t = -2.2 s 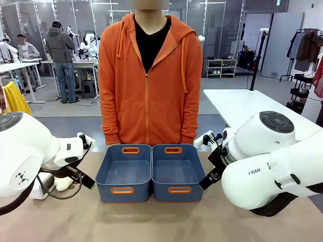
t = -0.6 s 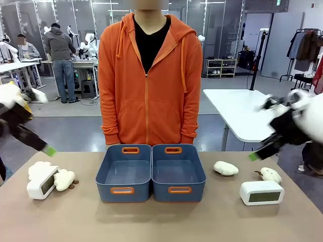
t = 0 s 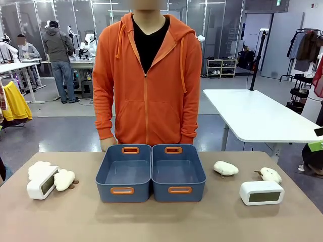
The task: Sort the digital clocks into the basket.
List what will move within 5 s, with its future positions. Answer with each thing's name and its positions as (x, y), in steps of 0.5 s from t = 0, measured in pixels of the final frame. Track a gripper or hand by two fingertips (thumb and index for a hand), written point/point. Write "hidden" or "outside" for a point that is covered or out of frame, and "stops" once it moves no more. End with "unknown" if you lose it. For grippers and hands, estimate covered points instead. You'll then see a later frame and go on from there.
white digital clock: (262, 193) (262, 193) (262, 193) (262, 193) (262, 193) (262, 193) (262, 193) (262, 193) (262, 193) (262, 193) (262, 179)
white plush keychain: (40, 170) (41, 171) (41, 171) (85, 158) (129, 145) (167, 142) (176, 173) stops
hand on the left: (115, 149)/(110, 154) (88, 156)/(76, 161) (61, 162)/(43, 167) (98, 150)/(85, 158) (135, 139)/(127, 149) (167, 137)/(164, 148) (176, 163)/(176, 167) (166, 143)/(163, 149) (136, 151)/(133, 156) (124, 152)/(120, 157) (130, 149)/(127, 154)
hand on the right: outside outside outside outside outside (194, 150)/(197, 155) (197, 147)/(199, 150) (190, 144)/(192, 148) (187, 142)/(191, 146) (190, 144)/(194, 149) (200, 155)/(206, 159)
robot's right gripper: (316, 133)/(310, 146) (317, 134)/(310, 147) (317, 134)/(310, 146) (317, 134)/(310, 147) (316, 134)/(310, 146) (317, 134)/(310, 146) (310, 138)/(309, 154) (263, 160)/(282, 180) (257, 172)/(278, 189) (253, 177)/(269, 195) (254, 195)/(257, 199)

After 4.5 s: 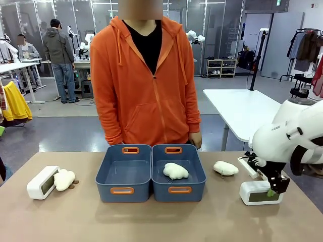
white digital clock: (262, 193) (262, 179) (263, 165) (263, 151) (319, 136) hidden (292, 120) (210, 124) (139, 142) (124, 162) (126, 177)
white plush keychain: (226, 168) (226, 169) (226, 169) (226, 169) (197, 150) (177, 168) (176, 174) (171, 175) (167, 176) stops
hand on the left: (124, 152)/(120, 157) (130, 149)/(127, 154) (137, 146)/(134, 151) (143, 143)/(140, 147) (141, 142)/(138, 146) (133, 143)/(130, 147) (127, 145)/(123, 150) (122, 151)/(118, 156) (119, 153)/(116, 158) (122, 151)/(118, 156) (130, 146)/(127, 151)
hand on the right: (190, 144)/(194, 149) (200, 155)/(206, 159) (209, 167)/(218, 170) (219, 178)/(230, 180) (188, 145)/(197, 155) (161, 162)/(170, 173) (156, 163)/(166, 177) (182, 146)/(189, 153) outside outside (194, 150)/(198, 154)
robot's right gripper: (253, 177)/(269, 195) (254, 195)/(257, 199) (252, 191)/(260, 202) (255, 153)/(262, 164) outside outside outside (200, 117)/(203, 130) (127, 142)/(128, 153) (118, 162)/(118, 173) (123, 167)/(123, 182)

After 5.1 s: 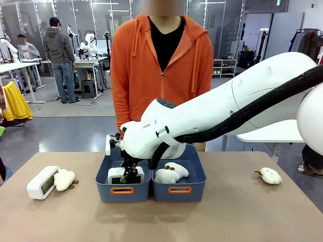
white plush keychain: (65, 180) (65, 180) (65, 180) (65, 180) (65, 180) (65, 180) (65, 181) (64, 176) (76, 151) (139, 158) (177, 163)
hand on the left: (132, 144)/(128, 149) (139, 134)/(135, 140) (133, 139)/(130, 145) (125, 145)/(121, 150) (104, 145)/(102, 151) (85, 151)/(77, 159) (74, 175)/(58, 181) (70, 179)/(60, 185) (83, 150)/(77, 158) (146, 158)/(139, 164) (186, 157)/(181, 165)
hand on the right: (194, 150)/(198, 154) (198, 153)/(203, 157) (194, 153)/(198, 158) (187, 152)/(191, 157) (179, 150)/(182, 155) (175, 150)/(179, 154) (176, 148)/(179, 153) (179, 147)/(182, 152) (183, 147)/(187, 152) (192, 148)/(195, 151) (198, 148)/(200, 151)
robot's left gripper: (2, 133)/outside (2, 133)/outside (2, 133)/outside (2, 133)/outside (2, 133)/outside (2, 133)/outside (2, 133)/outside (2, 133)/outside (2, 133)/outside outside outside
robot's right gripper: (123, 166)/(123, 182) (124, 162)/(124, 179) (122, 165)/(122, 182) (122, 159)/(121, 176) (159, 127)/(155, 140) (229, 137)/(226, 144) (289, 167)/(295, 163) (298, 176)/(302, 169) stops

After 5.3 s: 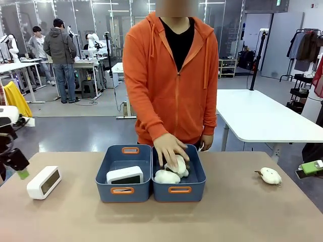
white digital clock: (44, 183) (44, 183) (44, 183) (44, 183) (44, 183) (59, 167) (73, 151) (107, 151) (123, 159) (123, 162) (123, 162)
white plush keychain: (270, 176) (270, 176) (270, 176) (270, 176) (270, 176) (270, 176) (270, 176) (270, 176) (258, 172) (233, 159) (204, 141)
hand on the left: (187, 147)/(188, 160) (155, 137)/(150, 143) (114, 151)/(110, 155) (133, 150)/(130, 156) (141, 146)/(137, 151) stops
hand on the right: (200, 147)/(202, 150) (189, 146)/(193, 150) (188, 144)/(193, 148) (188, 145)/(192, 150) (195, 149)/(198, 153) (210, 144)/(214, 151) (226, 140)/(229, 149) (252, 159)/(264, 165) (250, 170)/(264, 175) (224, 159)/(235, 165) (195, 138)/(204, 146)
robot's left gripper: (23, 178)/(2, 171) (50, 177)/(29, 173) (50, 180)/(28, 177) (52, 187)/(34, 185) (48, 191)/(37, 189) (41, 178)/(32, 175) (56, 157)/(52, 149) (110, 159)/(107, 150) (122, 171)/(116, 161) (122, 164)/(113, 152) (95, 142)/(87, 133)

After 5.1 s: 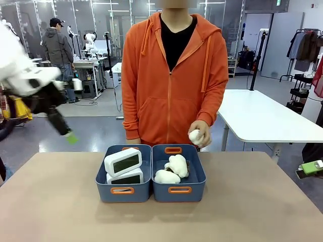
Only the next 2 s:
white plush keychain: (198, 137) (176, 159) stops
hand on the left: (140, 147)/(137, 152) (138, 146)/(134, 151) (134, 149)/(130, 154) (130, 151)/(126, 156) (127, 153)/(124, 158)
hand on the right: (189, 134)/(197, 143) (169, 152)/(170, 163) (181, 146)/(183, 154) (194, 139)/(196, 144) (201, 136)/(204, 139)
robot's left gripper: (81, 142)/(76, 133) (27, 160)/(34, 145) (4, 160)/(8, 146) (9, 161)/(13, 147) (9, 161)/(13, 147)

